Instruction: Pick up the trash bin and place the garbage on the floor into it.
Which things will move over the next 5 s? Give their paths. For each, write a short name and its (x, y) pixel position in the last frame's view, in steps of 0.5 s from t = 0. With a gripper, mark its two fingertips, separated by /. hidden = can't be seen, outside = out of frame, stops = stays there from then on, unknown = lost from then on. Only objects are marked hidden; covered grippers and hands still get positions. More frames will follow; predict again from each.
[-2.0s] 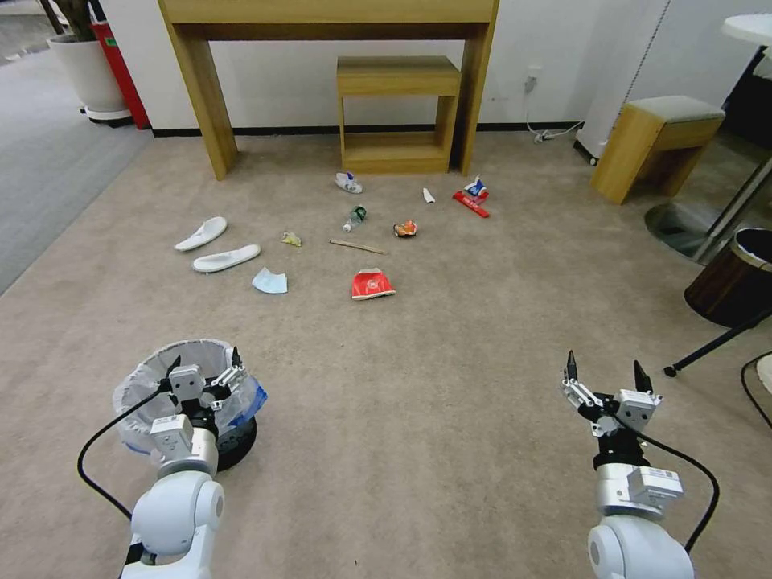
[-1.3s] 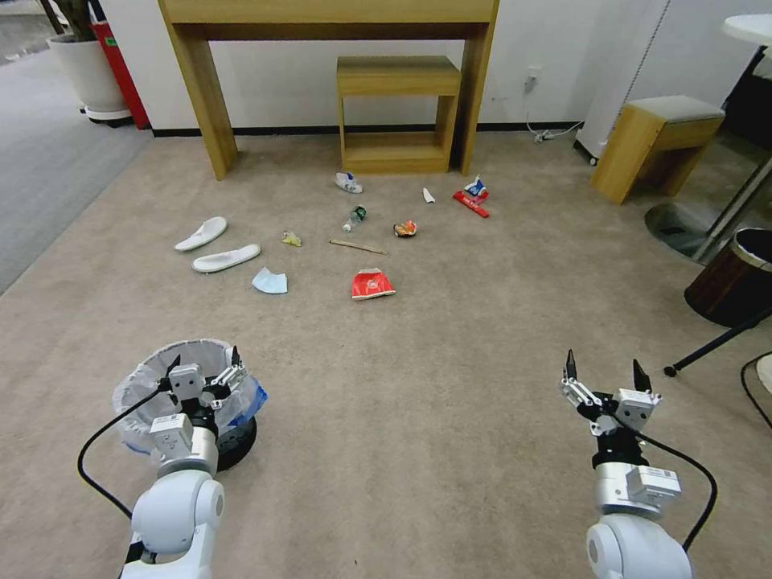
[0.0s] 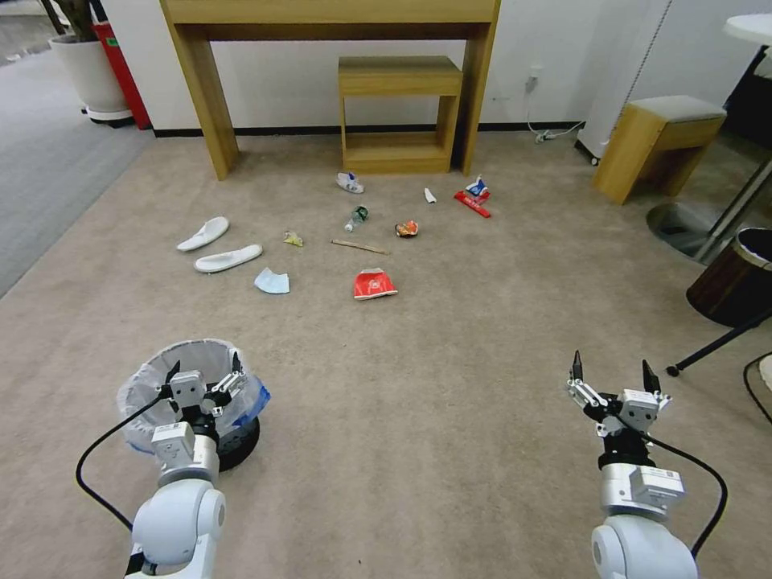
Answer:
trash bin with plastic liner: (197, 404) (235, 403) (268, 403) (285, 404) (285, 409) (285, 413) (284, 426) (281, 452) (279, 472) stops
light blue face mask: (273, 282) (295, 281) (316, 281) (328, 282) (329, 283) (329, 285) (328, 290) (326, 301) (323, 308) stops
robot's left gripper: (183, 366)/(239, 357) (182, 367)/(239, 357) (182, 367)/(239, 357) (182, 367)/(239, 357) (185, 368)/(241, 358) (183, 367)/(239, 358) (184, 365)/(240, 356) (184, 365)/(240, 356) (183, 367)/(239, 357) (175, 374)/(232, 364) (179, 412)/(236, 399)

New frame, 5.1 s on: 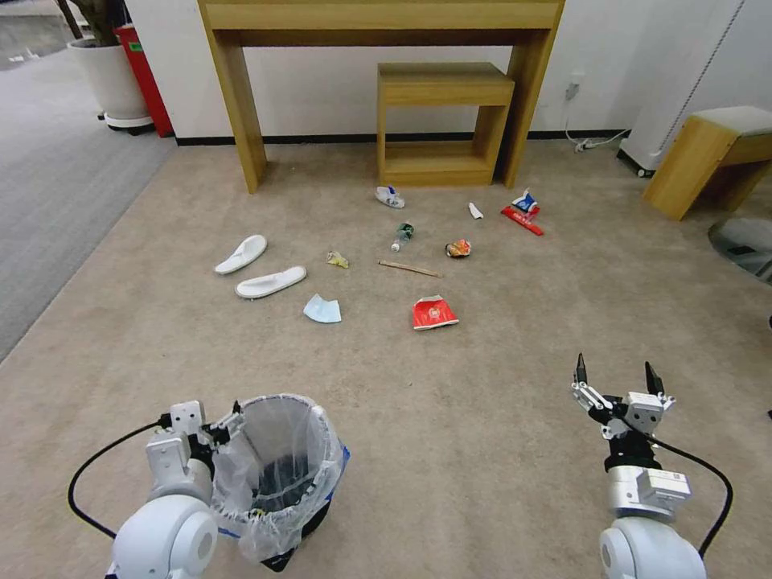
trash bin with plastic liner: (279, 478) (279, 478) (279, 478) (277, 478) (274, 479) (275, 478) (277, 478) (282, 473) (281, 452) stops
robot's left gripper: (183, 419)/(240, 407) (197, 445)/(253, 435) (193, 457)/(248, 447) (194, 459)/(249, 448) (195, 461)/(250, 450) (198, 459)/(252, 448) (204, 457)/(246, 449) (220, 452)/(230, 451) (223, 456)/(227, 455) (225, 453)/(230, 452) (227, 444)/(229, 443)

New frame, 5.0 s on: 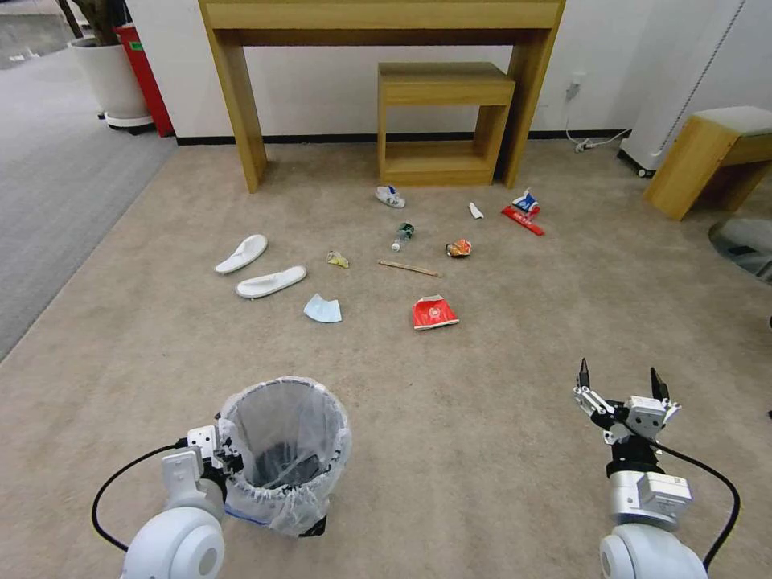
trash bin with plastic liner: (283, 455) (273, 446) (273, 425) (270, 414) (269, 415) stops
light blue face mask: (322, 310) (322, 310) (322, 310) (322, 310) (323, 310) (339, 310) (377, 311) (410, 311) (428, 311) (427, 314) (431, 336)
robot's left gripper: (227, 444)/(229, 443) (217, 425)/(219, 425) (218, 407)/(219, 407) (214, 402)/(216, 402) (214, 404)/(215, 403) stops

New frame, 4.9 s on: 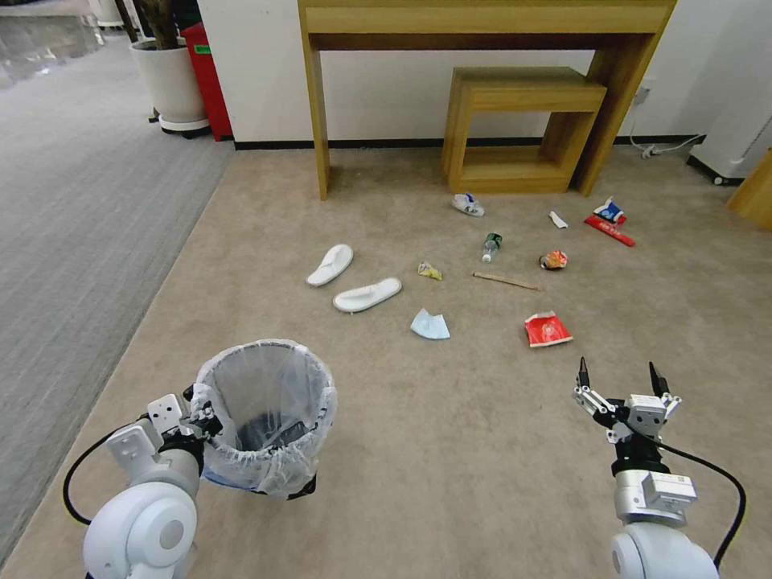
light blue face mask: (429, 326) (437, 375) (443, 416) (444, 421) (444, 421) (444, 421) (448, 421) (450, 425) (451, 431) (453, 447) (454, 454)
robot's left gripper: (209, 407)/(211, 406) (210, 407)/(211, 406) (209, 406)/(210, 405) (208, 406)/(210, 406) (192, 406)/(194, 405) (191, 408)/(193, 408) (194, 410)/(195, 409) (196, 409)/(198, 408) (198, 410)/(200, 409) (198, 412)/(200, 412) (201, 419)/(202, 418)
robot's right gripper: (652, 366)/(583, 361) (652, 367)/(583, 361) (648, 365)/(580, 359) (647, 364)/(579, 358) (645, 363)/(577, 358) (643, 364)/(576, 359) (644, 365)/(576, 361) (644, 365)/(577, 361) (644, 365)/(577, 361) (640, 367)/(573, 362) (589, 410)/(539, 400)

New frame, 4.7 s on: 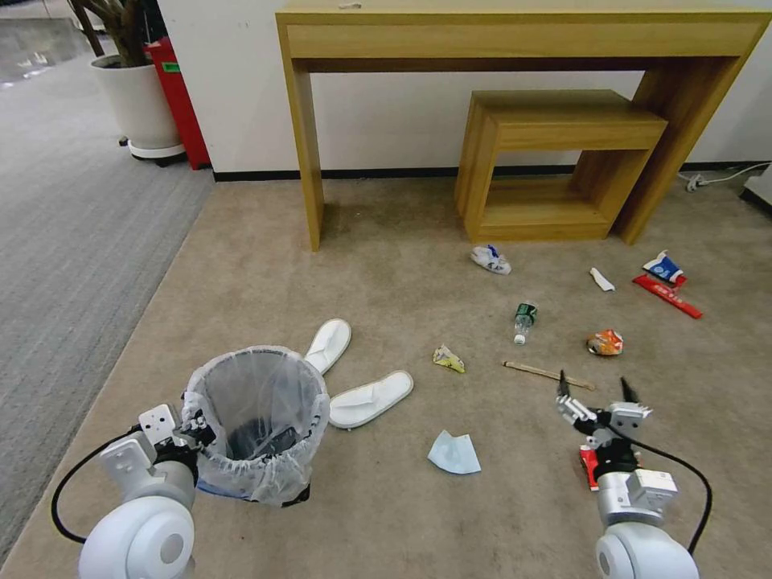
trash bin with plastic liner: (257, 426) (257, 430) (255, 436) (251, 442) (248, 446) (244, 446) (245, 443) (248, 446) (254, 444) (259, 444) (262, 448)
light blue face mask: (454, 454) (454, 454) (454, 454) (454, 454) (454, 454) (444, 455) (439, 455) (450, 453) (434, 408) (390, 376) (333, 382)
robot's left gripper: (200, 415)/(201, 414) (201, 422)/(203, 421) (202, 429)/(204, 428) (193, 438)/(195, 437) (193, 441)/(194, 440) (188, 443)/(190, 442) (189, 441)/(190, 440) (191, 442)/(192, 441) (200, 440)/(201, 439) stops
robot's right gripper: (624, 380)/(563, 373) (581, 419)/(535, 409) (580, 445)/(542, 438) (534, 449)/(501, 448) (497, 447)/(467, 449) (460, 449)/(432, 452) (452, 450)/(437, 452) (452, 451)/(452, 451) (459, 406)/(459, 406) (383, 375)/(383, 376) (329, 375)/(329, 376)

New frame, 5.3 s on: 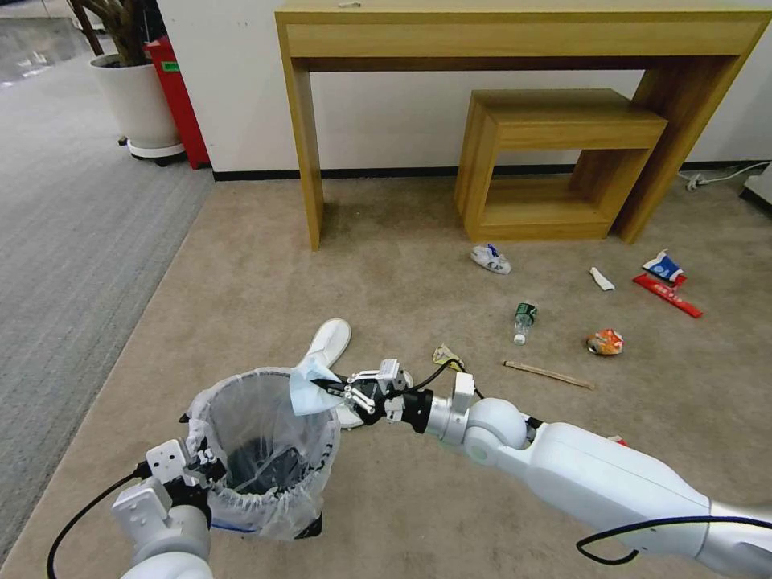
light blue face mask: (315, 387) (304, 415) (293, 442) (282, 469) (269, 476) (267, 472) (267, 464) stops
robot's right gripper: (315, 380)/(315, 380) (290, 409)/(290, 409) (290, 420)/(284, 435) (300, 409)/(283, 453) (311, 388)/(287, 437) (436, 291)/(401, 315) (528, 295)/(487, 312) (522, 307)/(485, 323) (519, 307)/(480, 326) (517, 310)/(479, 330) (514, 310)/(475, 333)

